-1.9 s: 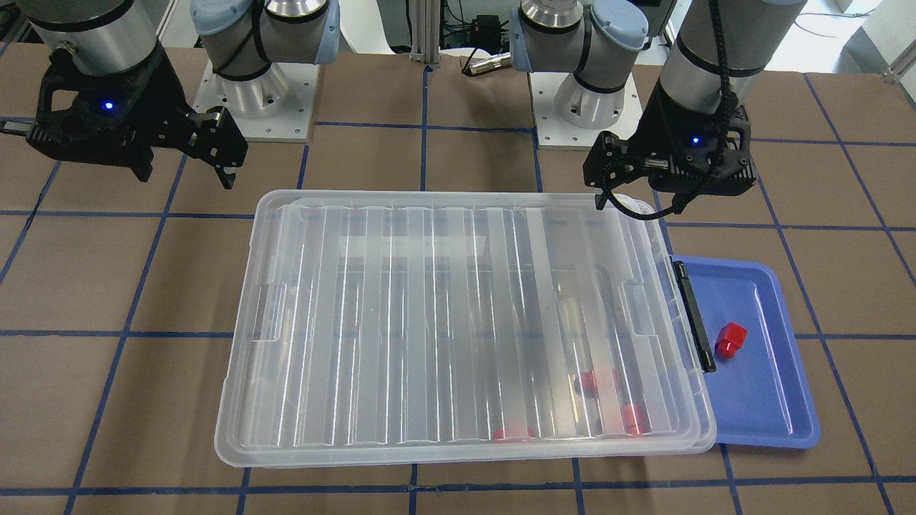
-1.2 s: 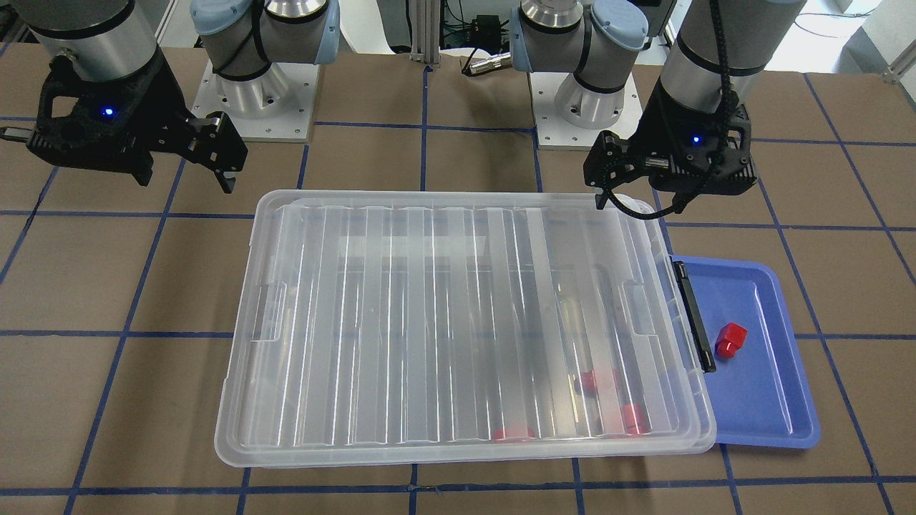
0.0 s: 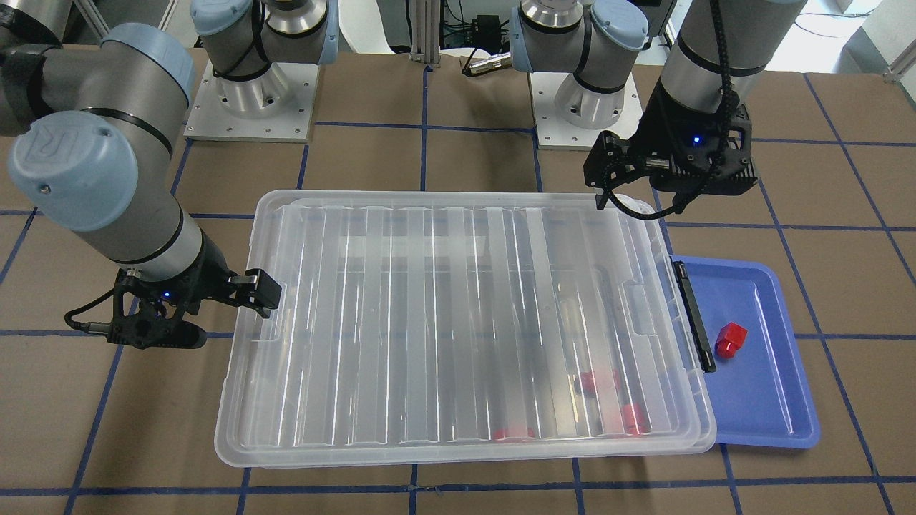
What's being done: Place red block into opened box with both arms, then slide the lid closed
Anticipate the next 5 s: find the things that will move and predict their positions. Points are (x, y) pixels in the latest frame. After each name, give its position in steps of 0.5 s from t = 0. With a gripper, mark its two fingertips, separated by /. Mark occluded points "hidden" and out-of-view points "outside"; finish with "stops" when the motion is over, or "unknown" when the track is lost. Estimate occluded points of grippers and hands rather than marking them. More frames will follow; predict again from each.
clear plastic lid: (461, 325) (459, 325) (455, 325) (426, 326) (398, 326) (368, 326) (338, 326) (322, 326) (314, 325) (306, 325) (305, 325)
robot's left gripper: (671, 209)/(601, 205) (674, 210)/(604, 206) (694, 216)/(625, 210) (750, 231)/(683, 223) (789, 246)/(727, 233) (812, 276)/(752, 260) (798, 311)/(742, 293) (774, 326)/(723, 308) (763, 345)/(715, 327) (754, 349)/(709, 332) (740, 342)/(721, 335)
robot's right gripper: (265, 310)/(199, 306) (265, 322)/(200, 318) (248, 327)/(183, 322) (217, 330)/(151, 324) (180, 331)/(114, 325) (149, 331)/(81, 326) (124, 330)/(55, 327) (100, 327)/(30, 324) (91, 325)/(20, 322) (79, 286)/(2, 281) (110, 230)/(32, 218)

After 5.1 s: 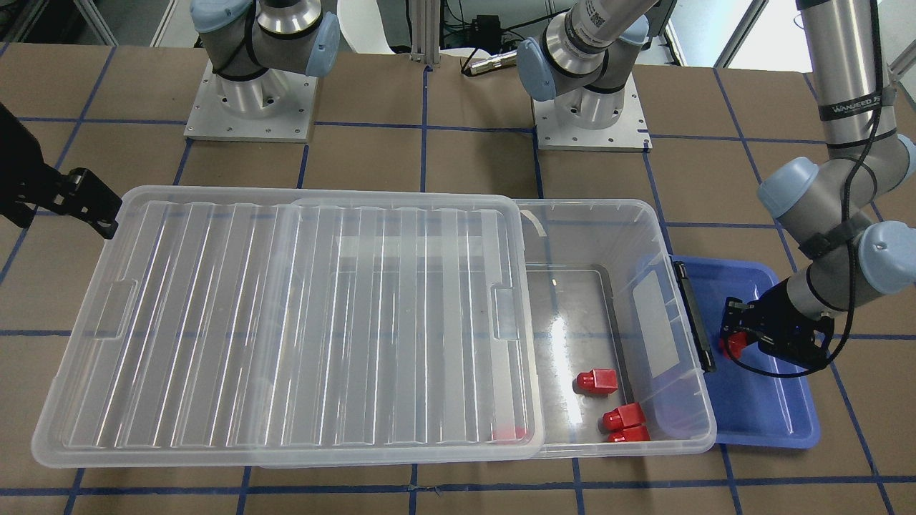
red block: (736, 340) (763, 321) (710, 289) (648, 284) (598, 296) (584, 302) (576, 305) stops
robot's left gripper: (741, 341)/(724, 335) (768, 324)/(748, 317) (724, 286)/(701, 280) (643, 276)/(620, 273) (604, 289)/(584, 287) (586, 296)/(566, 295) (582, 301)/(564, 300) (579, 305)/(561, 304) (580, 306)/(562, 305) (597, 308)/(555, 307) (619, 289)/(564, 287)
robot's right gripper: (114, 225)/(36, 214) (127, 225)/(51, 215) (148, 217)/(71, 208) (189, 181)/(111, 172) (233, 154)/(156, 147) (234, 152)/(157, 145) (229, 152)/(152, 144) (224, 156)/(148, 148) (203, 161)/(128, 151) (192, 159)/(117, 148) (179, 175)/(104, 162)

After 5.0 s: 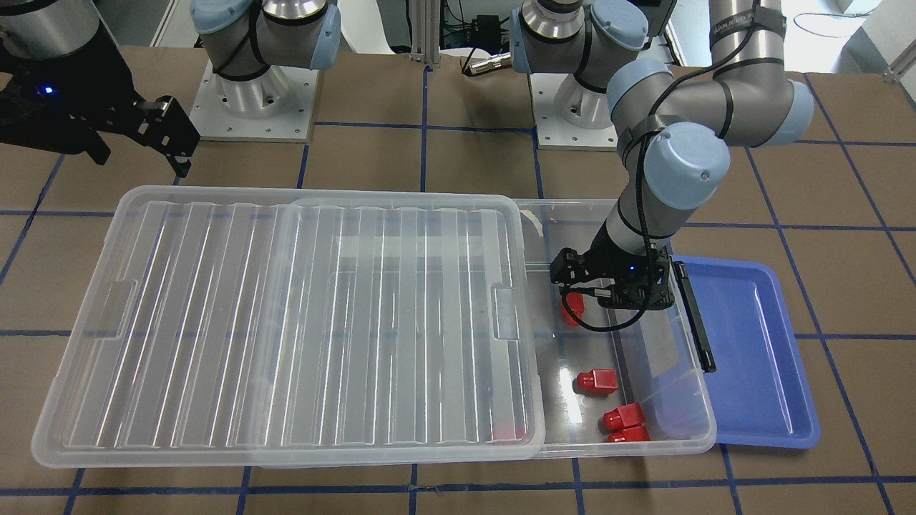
clear plastic lid: (305, 325) (305, 325) (305, 325) (305, 325) (314, 325) (327, 326) (343, 326) (371, 326) (401, 326) (433, 326) (443, 326)
robot's left gripper: (617, 292)/(563, 290) (648, 241)/(585, 238) (658, 204)/(591, 199) (668, 200)/(600, 196) (673, 200)/(605, 197) stops
robot's right gripper: (181, 172)/(106, 160) (112, 218)/(38, 210) (65, 267)/outside (63, 291)/outside (82, 295)/(15, 297) (100, 297)/(33, 301) (129, 300)/(62, 307) (156, 301)/(89, 310) (184, 303)/(119, 309) (219, 307)/(154, 311) (228, 310)/(163, 313)

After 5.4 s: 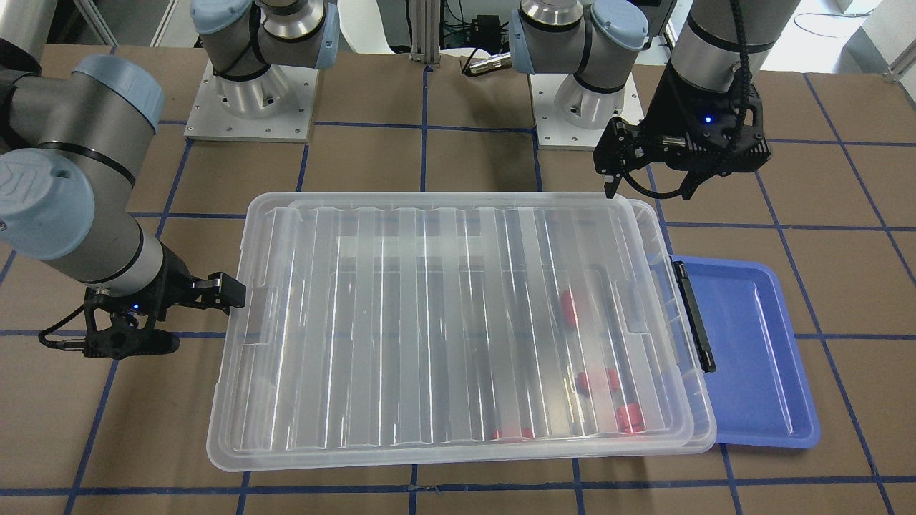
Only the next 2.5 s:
robot's right gripper: (232, 310)/(167, 313) (219, 304)/(150, 307) (208, 216)/(133, 214) (229, 158)/(154, 153) stops

